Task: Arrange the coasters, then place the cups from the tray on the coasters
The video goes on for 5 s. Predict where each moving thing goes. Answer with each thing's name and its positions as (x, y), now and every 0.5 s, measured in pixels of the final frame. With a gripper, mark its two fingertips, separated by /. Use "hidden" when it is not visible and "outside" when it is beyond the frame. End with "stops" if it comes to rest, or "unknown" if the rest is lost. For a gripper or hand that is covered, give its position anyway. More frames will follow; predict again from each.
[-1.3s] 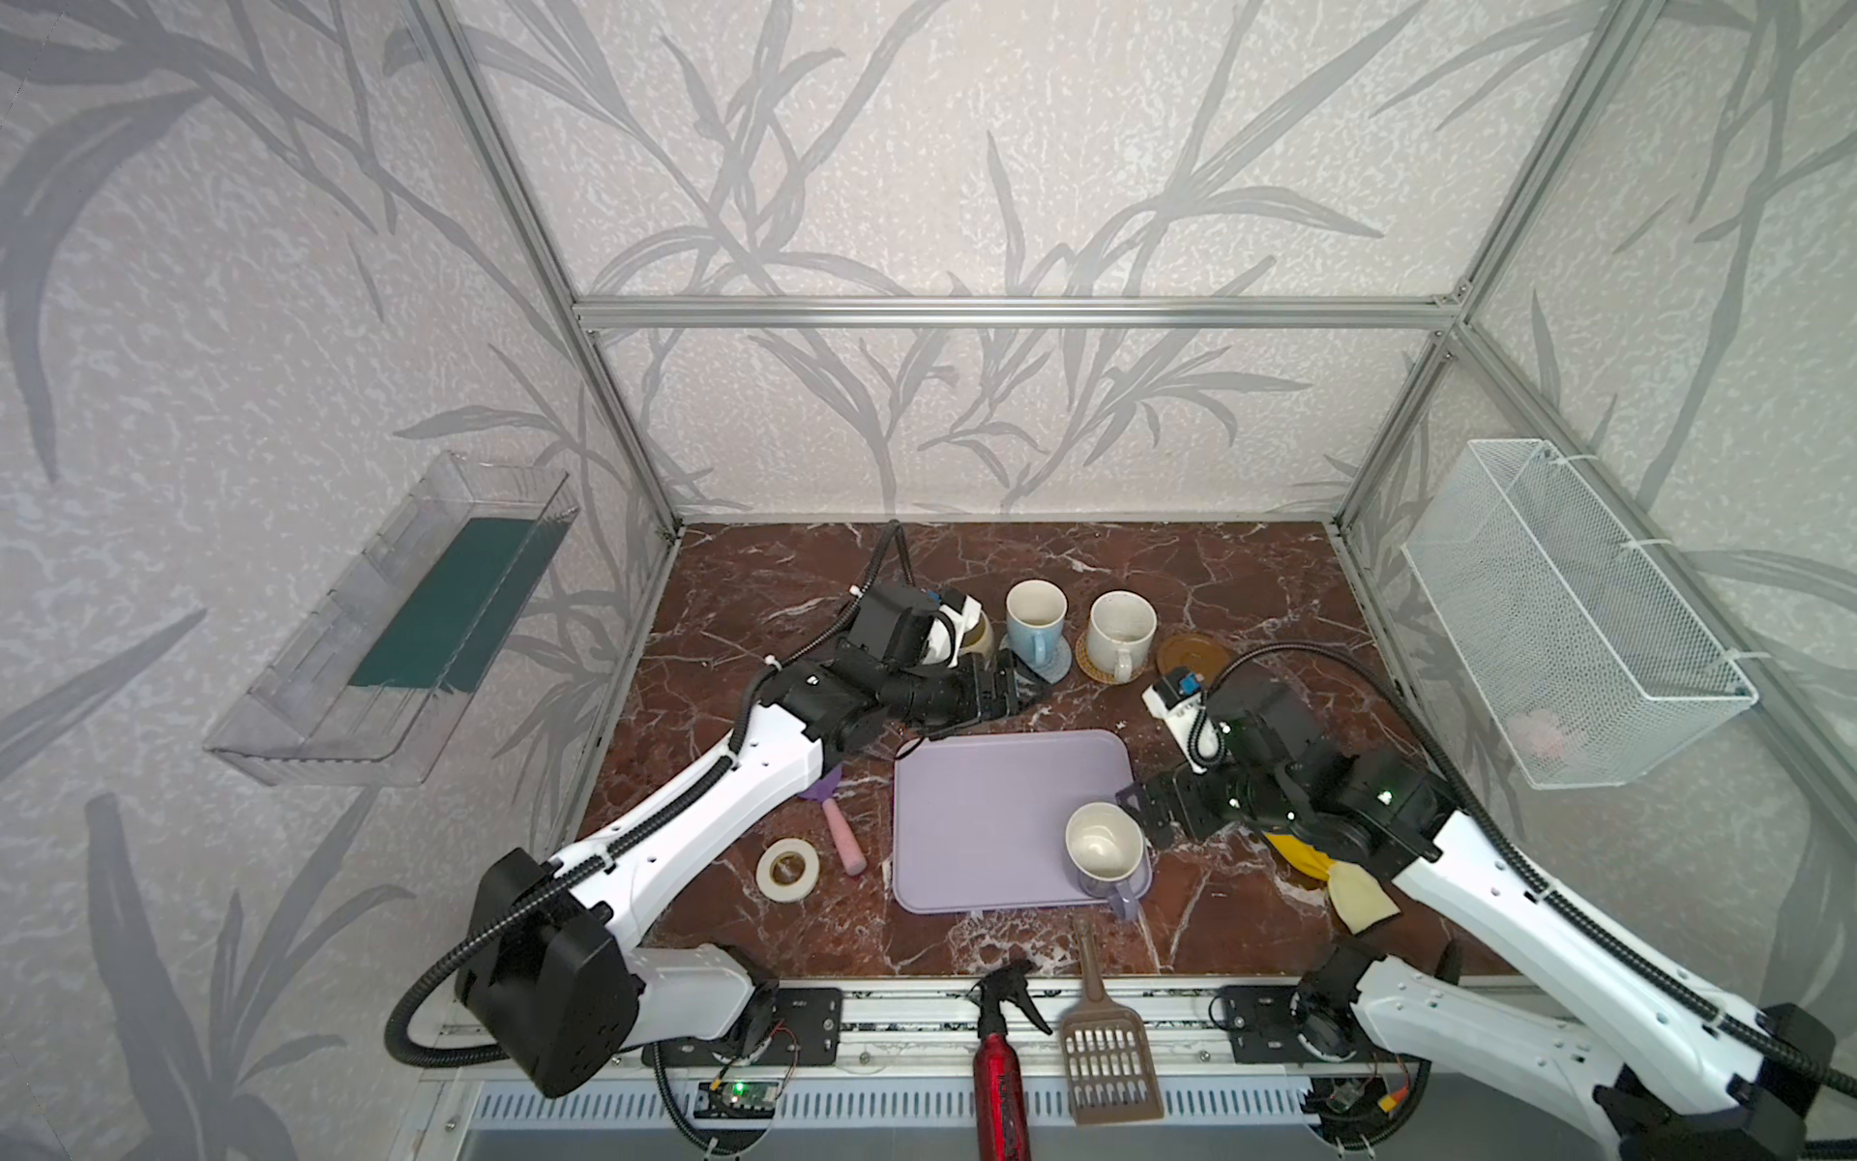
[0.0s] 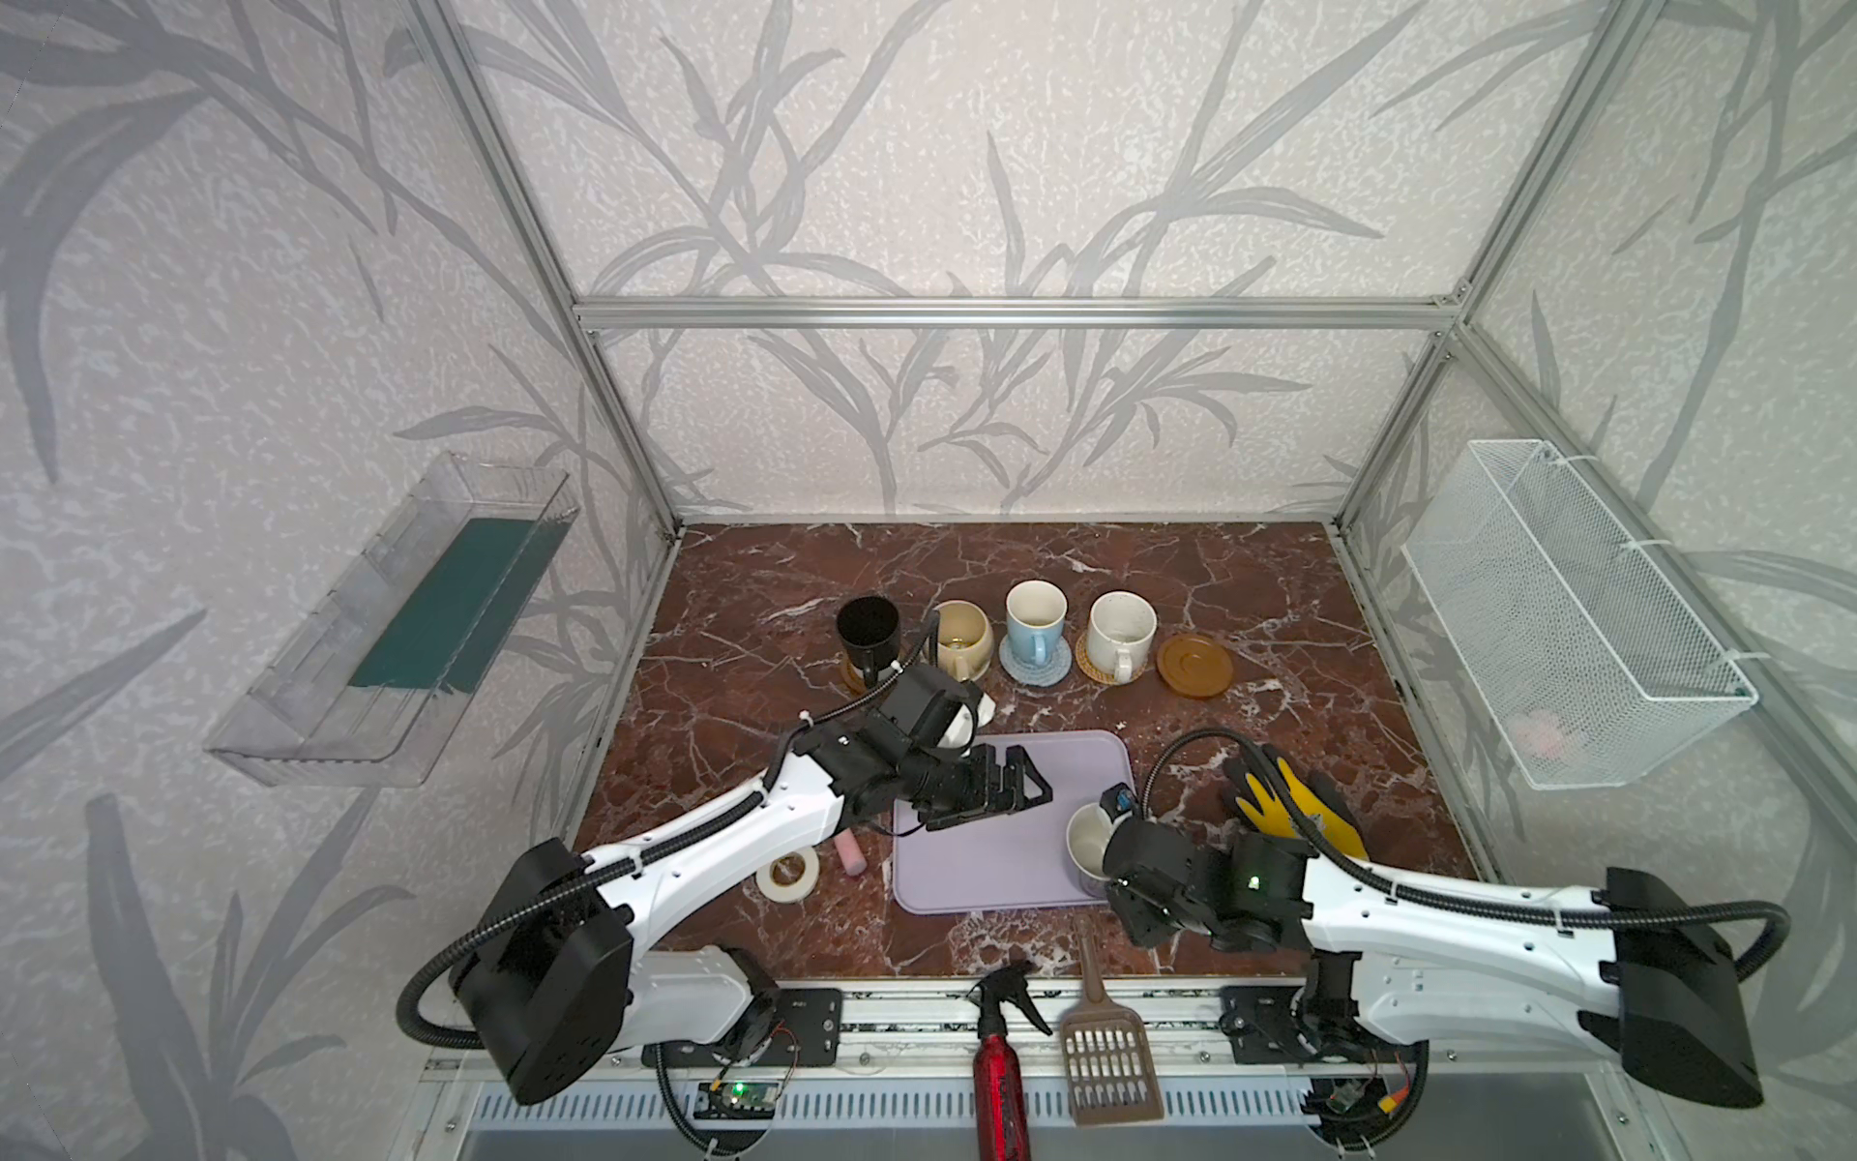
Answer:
purple mug with cream interior: (1100, 848) (1098, 846) (1099, 836) (1101, 809) (1117, 749) (1161, 677) (1217, 641) (1215, 636) (1204, 641) stops
robot's left gripper: (989, 813)/(1051, 797) (984, 815)/(1045, 799) (981, 806)/(1042, 789) (979, 782)/(1039, 762) (987, 718)/(1049, 701) (1015, 668)/(1080, 655) (1053, 619)/(1120, 610) (1071, 613)/(1138, 603) (1084, 623)/(1149, 615) stops
robot's right gripper: (1111, 901)/(1149, 879) (1117, 896)/(1129, 889) (1117, 895)/(1128, 889) (1117, 869)/(1129, 863) (1126, 797)/(1139, 794) (1165, 733)/(1178, 731) (1223, 684)/(1236, 686) (1211, 672)/(1224, 674) (1201, 676)/(1213, 678) stops

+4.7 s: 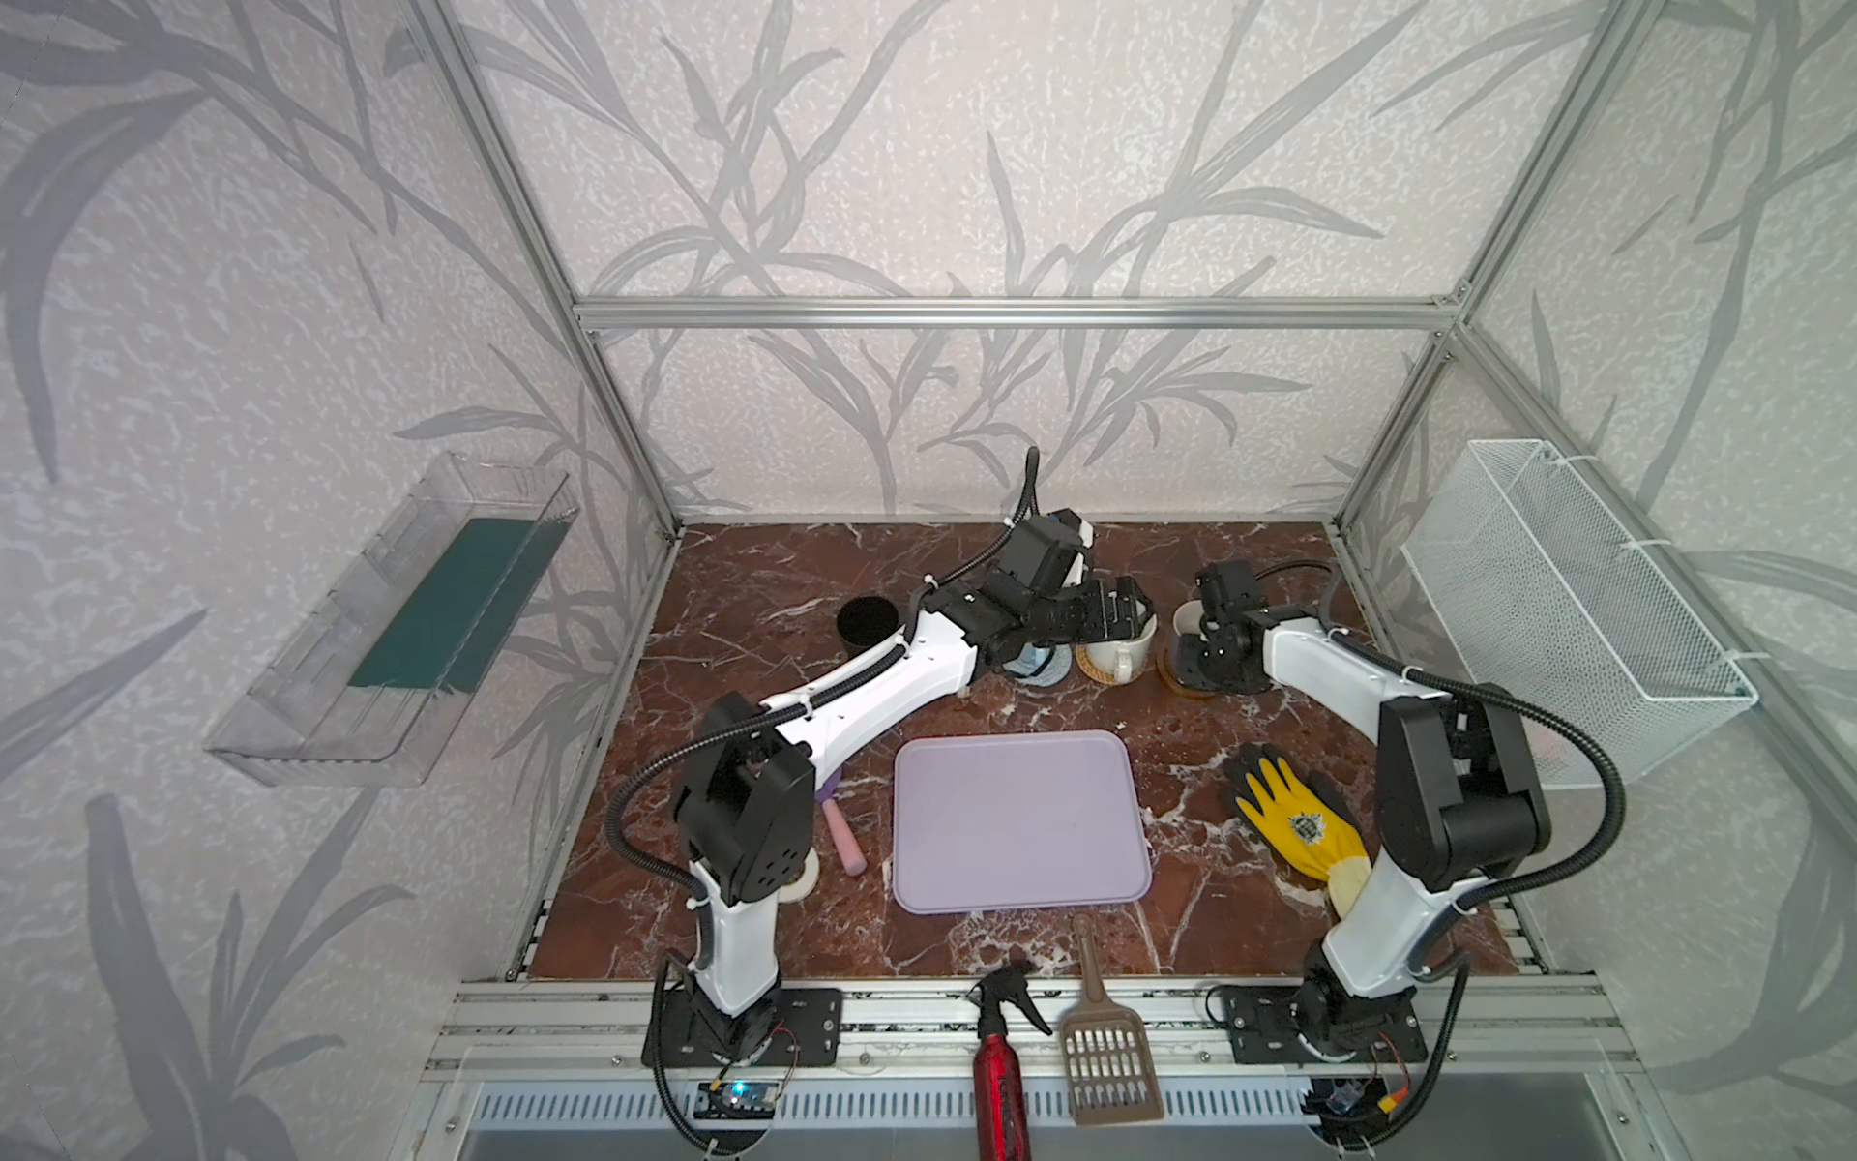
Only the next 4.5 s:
robot's left gripper: (1088, 619)/(1154, 610) (1084, 628)/(1149, 620) (1078, 631)/(1144, 623) (1006, 626)/(1078, 627) (802, 658)/(885, 652) (735, 709)/(816, 700) (720, 704)/(797, 691) (726, 688)/(799, 678) stops
robot's right gripper: (1195, 675)/(1207, 677) (1193, 681)/(1209, 684) (1194, 683)/(1213, 685) (1199, 656)/(1255, 664) (1226, 677)/(1306, 693) (1220, 705)/(1298, 708) (1207, 693)/(1283, 688) (1201, 686)/(1273, 682) stops

